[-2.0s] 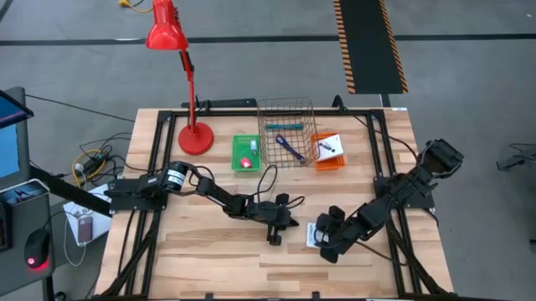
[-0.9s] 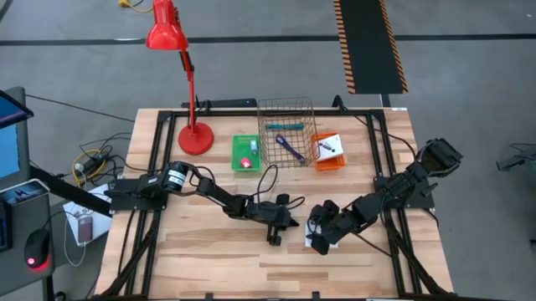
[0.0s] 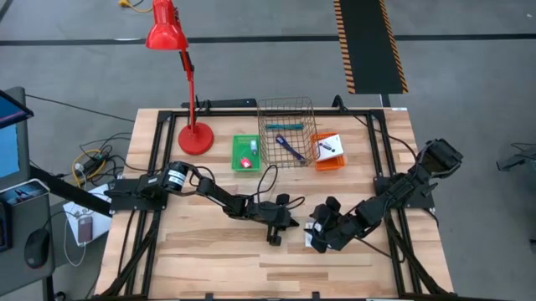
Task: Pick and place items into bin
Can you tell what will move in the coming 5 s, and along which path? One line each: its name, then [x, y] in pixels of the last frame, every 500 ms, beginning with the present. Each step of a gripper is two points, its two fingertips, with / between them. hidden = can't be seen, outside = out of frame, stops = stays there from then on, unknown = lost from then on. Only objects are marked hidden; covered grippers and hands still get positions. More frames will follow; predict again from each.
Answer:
robot's right gripper: [304, 230]/[309, 217] [303, 231]/[308, 218] [311, 233]/[313, 219] [302, 226]/[306, 212] [297, 213]/[303, 201] [293, 227]/[294, 211] [290, 236]/[290, 220] [290, 242]/[289, 226] [288, 240]/[287, 221] [289, 240]/[286, 221] [290, 244]/[285, 220]

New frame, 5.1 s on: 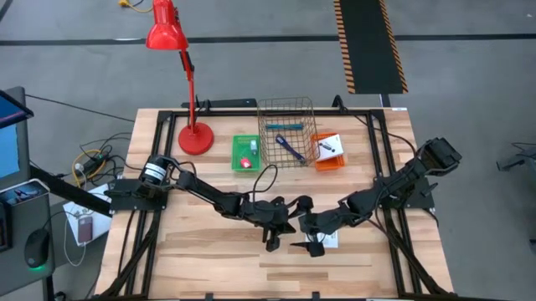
white printed packet: [322, 236] [322, 236] [322, 236] [322, 236] [322, 236] [320, 237] [319, 239] [318, 241] [313, 244] [312, 248] [311, 249]
robot's left gripper: [296, 230]/[296, 230] [297, 226]/[297, 226] [278, 213]/[278, 213] stops
robot's right gripper: [290, 244]/[285, 220] [289, 240]/[285, 215] [302, 233]/[302, 210] [326, 242]/[328, 219] [327, 243]/[328, 221] [325, 247]/[324, 224] [326, 251]/[325, 230] [324, 255]/[323, 234] [314, 255]/[317, 234] [307, 258]/[308, 236] [305, 259]/[305, 237]

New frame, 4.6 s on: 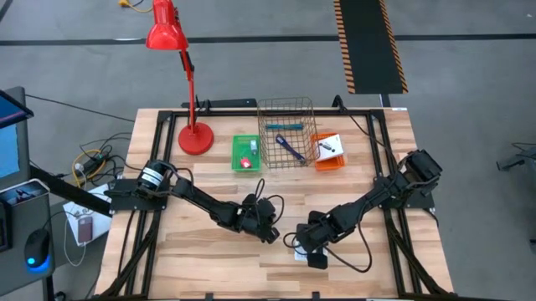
white printed packet: [312, 248] [311, 249] [311, 250] [313, 253] [312, 256] [309, 253] [300, 242] stops
robot's left gripper: [276, 215]/[276, 215] [276, 215]/[276, 215] [276, 215]/[276, 215] [276, 215]/[276, 215] [277, 214]/[277, 214] [288, 231]/[288, 231] [285, 244]/[285, 244] [279, 243]/[279, 243] stops
robot's right gripper: [307, 258]/[308, 236] [305, 259]/[305, 237] [305, 259]/[306, 237] [311, 258]/[312, 236] [311, 259]/[311, 238] [307, 252]/[307, 233] [298, 243]/[300, 225] [298, 243]/[300, 225] [296, 243]/[298, 225] [295, 234]/[297, 227] [297, 230]/[297, 229]

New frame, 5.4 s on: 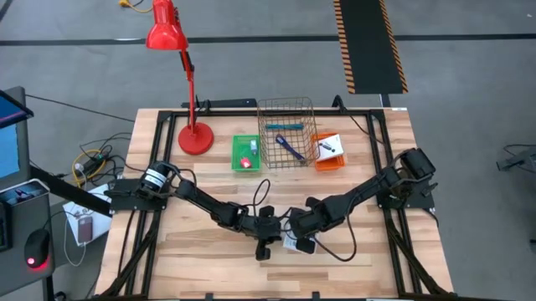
white printed packet: [301, 239] [314, 227] [323, 208] [329, 185] [335, 161] [334, 148] [332, 144] [331, 145] [329, 147] stops
robot's left gripper: [282, 240]/[282, 240] [281, 240]/[281, 240] [281, 240]/[281, 240] [281, 238]/[281, 238] [282, 237]/[282, 237] [282, 237]/[282, 237] [281, 237]/[281, 237] [281, 237]/[281, 237] [281, 237]/[281, 237] [287, 239]/[287, 239] [244, 203]/[244, 203]
robot's right gripper: [302, 227]/[302, 227] [316, 214]/[316, 214] [324, 206]/[324, 205] [338, 180]/[338, 180] [349, 151]/[349, 151] [340, 136]/[340, 136] [339, 136]/[340, 136] [339, 137]/[341, 136] [337, 137]/[340, 135] [350, 149]/[352, 147] [354, 148]/[356, 145]

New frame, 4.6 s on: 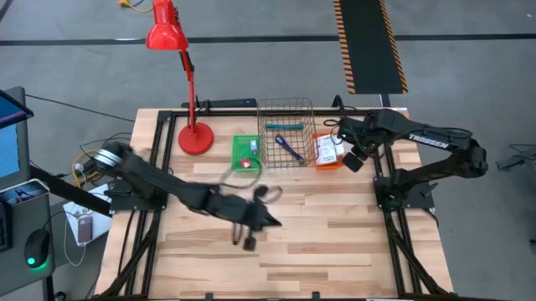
robot's left gripper: [283, 229]/[283, 229] [235, 203]/[235, 203] [229, 208]/[229, 208] [219, 206]/[219, 206] [222, 203]/[222, 203] [222, 203]/[222, 203] [223, 202]/[223, 202] [223, 203]/[223, 203] [220, 208]/[220, 208] [214, 203]/[214, 203] [209, 196]/[209, 196]
robot's right gripper: [359, 152]/[361, 149] [356, 150]/[357, 147] [362, 166]/[361, 163] [355, 168]/[354, 165] [345, 172]/[344, 169] [335, 177]/[334, 173] stops

